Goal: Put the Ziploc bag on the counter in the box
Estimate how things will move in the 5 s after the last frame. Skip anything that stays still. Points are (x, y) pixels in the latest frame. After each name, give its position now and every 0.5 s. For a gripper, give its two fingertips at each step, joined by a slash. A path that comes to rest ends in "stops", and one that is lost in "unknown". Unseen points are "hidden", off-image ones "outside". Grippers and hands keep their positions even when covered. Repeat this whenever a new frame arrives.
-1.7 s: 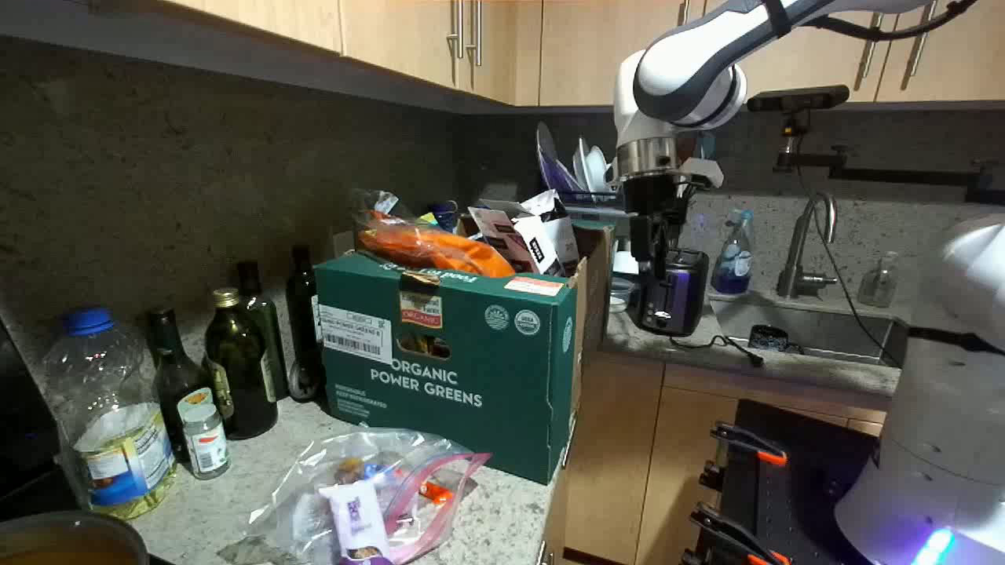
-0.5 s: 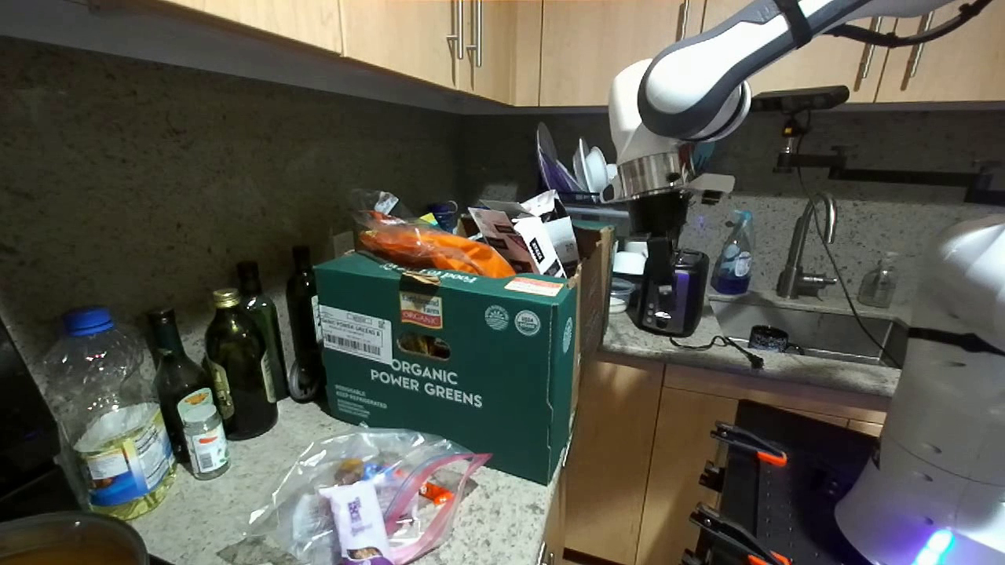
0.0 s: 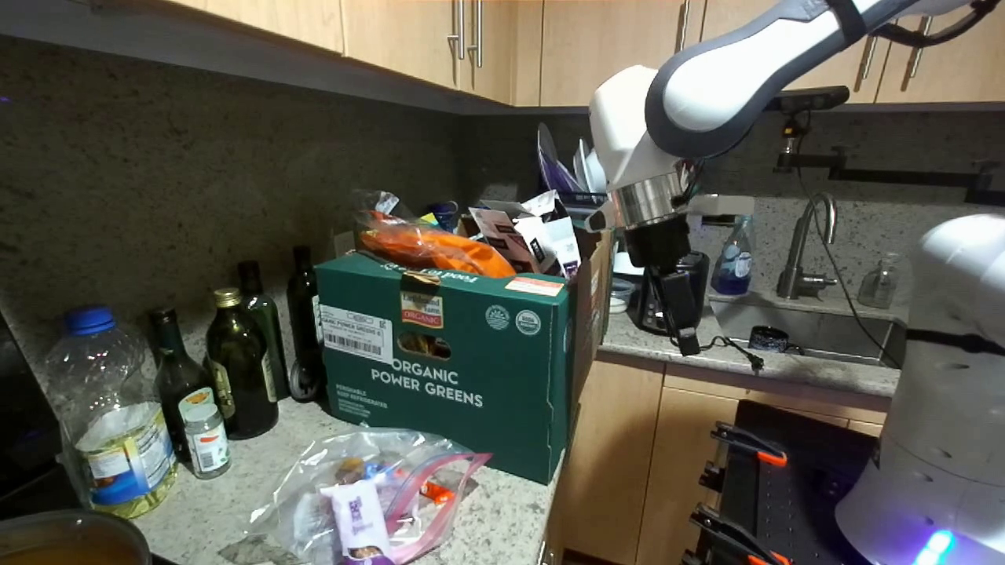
gripper: (674, 333)/(689, 352) (675, 347)/(695, 371) (665, 351)/(680, 375) (633, 386)/(654, 418) (578, 418)/(600, 460) (542, 430)/(564, 486) (511, 434)/(537, 496) (497, 440)/(520, 503) (424, 462)/(420, 533) (398, 467)/(380, 542) (396, 464)/(361, 535)

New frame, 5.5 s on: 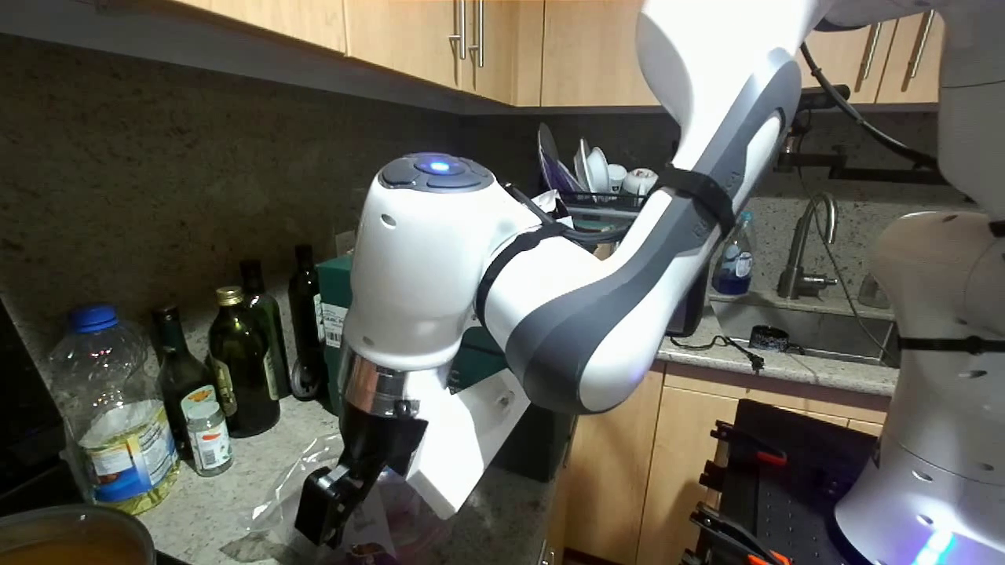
purple and white snack bar: (360, 532) (360, 532) (360, 532) (360, 532) (354, 533) (347, 527) (353, 505) (421, 514) hidden hidden (535, 554)
gripper: (392, 469)/(332, 534) (416, 502)/outside (419, 531)/outside (406, 552)/outside outside outside (389, 547)/outside (469, 521)/(443, 547) outside outside (552, 541)/outside

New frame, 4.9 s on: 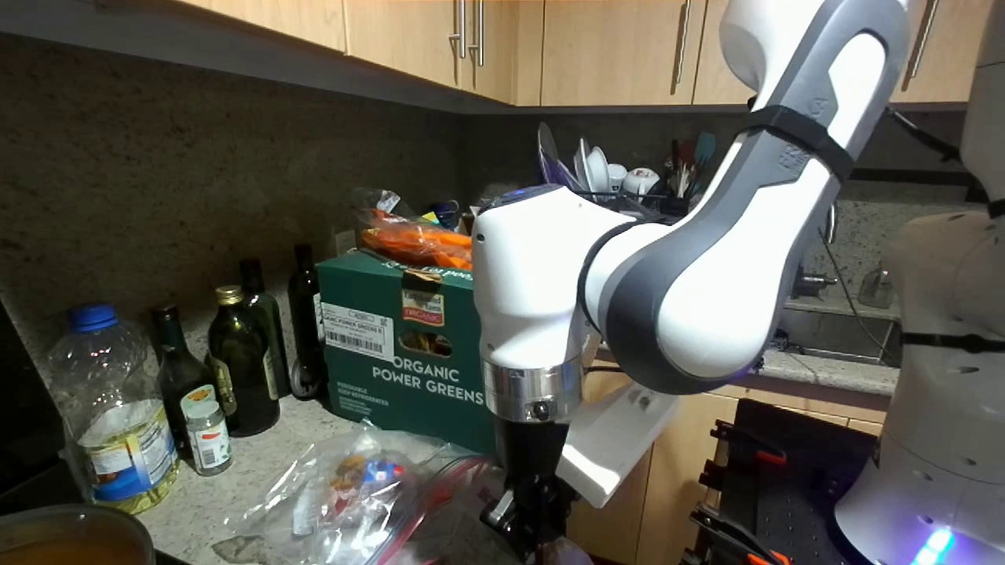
purple and white snack bar: (537, 554) (521, 555) (486, 557) (452, 550) (429, 538) (410, 527) (396, 519) (384, 506) (376, 504) stops
gripper: (552, 544)/outside (541, 542)/outside (505, 551)/outside (474, 541)/(451, 563) (452, 528)/(428, 548) (435, 514)/(413, 534) (425, 505)/(404, 526) (412, 494)/(391, 516) (409, 497)/(389, 518) (403, 490)/(383, 511) (418, 499)/(372, 550)

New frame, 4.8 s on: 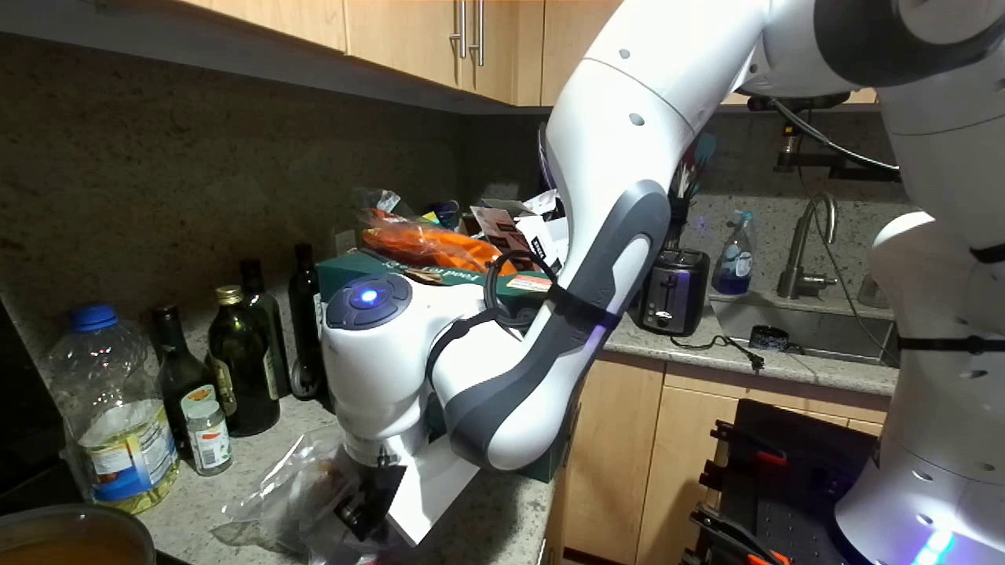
gripper: (413, 491)/(379, 528) (417, 500)/(361, 561) (430, 480)/(374, 541) (444, 486)/(412, 557) (431, 491)/(430, 563) (430, 496)/outside (431, 497)/outside (421, 495)/(455, 556) (418, 454)/(456, 505) (424, 445)/(463, 493) (420, 456)/(462, 503)

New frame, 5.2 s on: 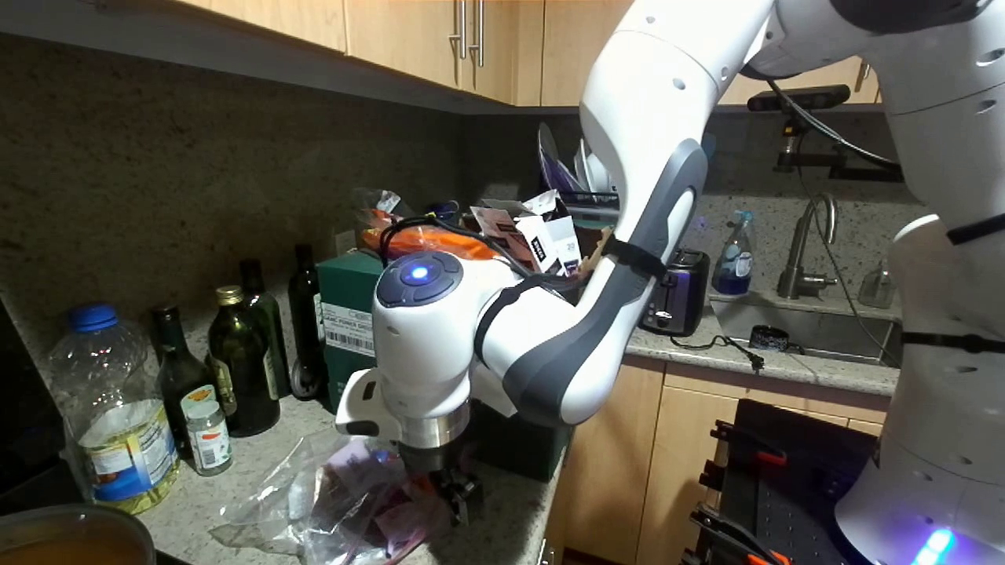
clear Ziploc bag with pink seal: (344, 502) (340, 504) (331, 505) (319, 504) (316, 486) (297, 439) (270, 407) (258, 373) (264, 339) (269, 305) (288, 278)
purple and white snack bar: (377, 493) (367, 498) (346, 505) (327, 505) (321, 497) (290, 466) (260, 445) (246, 422) (250, 400) (255, 377) (275, 343)
gripper: (414, 469)/(456, 516) (408, 481)/(429, 506) (410, 493)/(411, 494) (390, 497)/(391, 499) (371, 454)/(372, 456) (326, 384)/(327, 385) (291, 318)/(292, 319) (279, 272)/(279, 273) (284, 227)/(284, 228) (302, 183)/(303, 184) (331, 162)/(331, 163)

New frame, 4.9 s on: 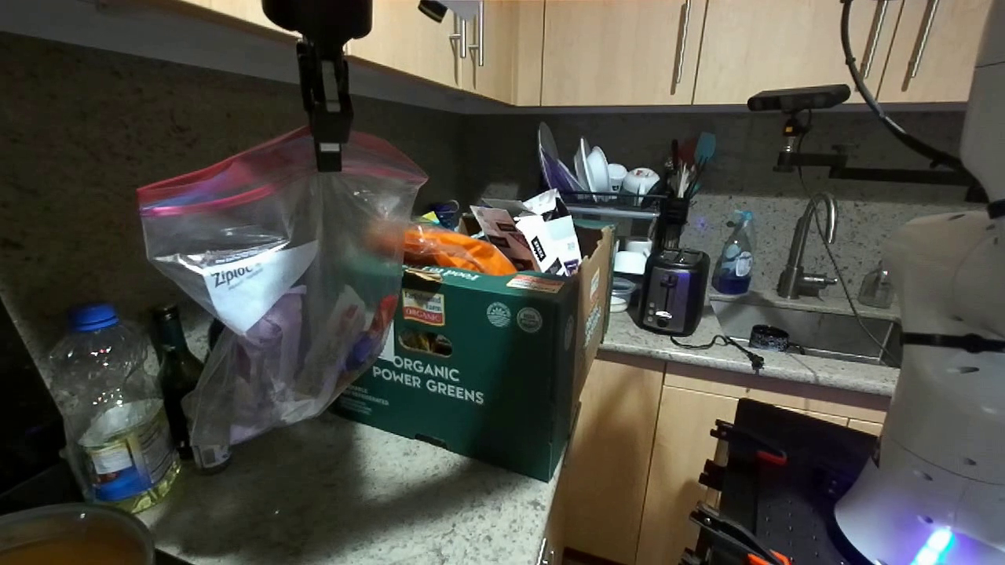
clear Ziploc bag with pink seal: (283, 284) (325, 234) (363, 166) (371, 162) (365, 149) (386, 120) (425, 88) (461, 86) (493, 104) (525, 123) (533, 134)
purple and white snack bar: (270, 348) (307, 305) (339, 245) (349, 240) (339, 224) (360, 188) (399, 148) (433, 143) (463, 161) (493, 179) (501, 187)
gripper: (326, 166)/(327, 167) (362, 125)/(362, 126) (400, 66)/(400, 67) (402, 65)/(402, 66) (400, 61)/(401, 62) outside outside outside (513, 20)/(512, 21) (552, 46)/(551, 46) (558, 63)/(557, 63)

